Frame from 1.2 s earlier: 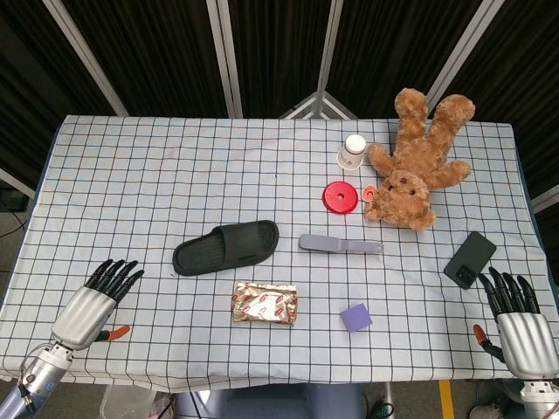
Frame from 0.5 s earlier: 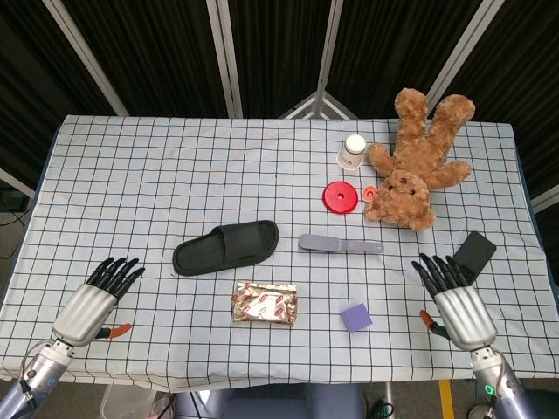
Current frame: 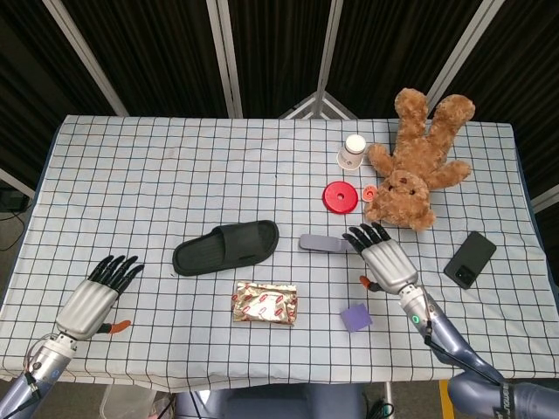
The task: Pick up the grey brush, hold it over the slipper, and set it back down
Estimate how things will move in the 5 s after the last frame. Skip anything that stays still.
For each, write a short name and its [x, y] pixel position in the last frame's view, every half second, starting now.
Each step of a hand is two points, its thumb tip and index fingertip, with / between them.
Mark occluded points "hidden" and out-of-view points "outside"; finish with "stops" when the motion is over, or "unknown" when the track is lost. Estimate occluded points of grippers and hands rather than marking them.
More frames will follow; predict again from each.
grey brush: [341, 244] [341, 244] [341, 244] [341, 244] [342, 243] [342, 244] [341, 245] [337, 242] [321, 237] [292, 235] [275, 241]
left robot hand: [130, 322]/[143, 265] [128, 317]/[141, 261] [123, 312]/[134, 256] [122, 310]/[132, 254] [124, 310]/[133, 255] [125, 312]/[136, 257] [128, 315]/[140, 260] [140, 308]/[155, 258] [162, 294]/[177, 250] [164, 293]/[180, 251] [163, 295]/[181, 254]
right robot hand: [361, 277]/[342, 235] [326, 273]/[307, 241] [319, 260]/[301, 228] [319, 252]/[304, 224] [322, 251]/[308, 227] [321, 252]/[310, 230] [319, 253]/[310, 231] [315, 250]/[306, 230] [299, 246]/[290, 226] [270, 244]/[262, 222] [252, 250]/[245, 227]

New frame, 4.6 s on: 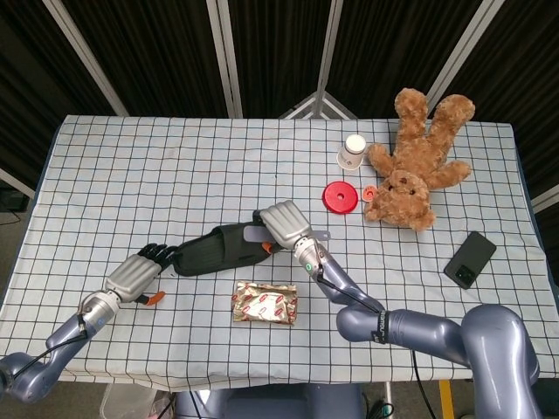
grey brush: [286, 235] [272, 243] [273, 242] [274, 241] [274, 246] [273, 249] [287, 241] [309, 241] [335, 246] [350, 250] [351, 252]
left robot hand: [163, 293]/[180, 251] [163, 295]/[181, 255] [164, 295]/[181, 255] [164, 295]/[182, 255] [165, 297]/[184, 257] [165, 299]/[184, 259] [164, 299]/[183, 259] [162, 303]/[177, 254] [152, 313]/[162, 254] [145, 319]/[154, 260] [145, 319]/[155, 260]
right robot hand: [264, 244]/[256, 222] [249, 251]/[242, 229] [250, 249]/[244, 227] [252, 248]/[246, 226] [251, 253]/[246, 230] [250, 256]/[245, 234] [264, 246]/[260, 224] [285, 247]/[281, 225] [311, 252]/[307, 230] [329, 259]/[318, 229] [341, 263]/[324, 224]

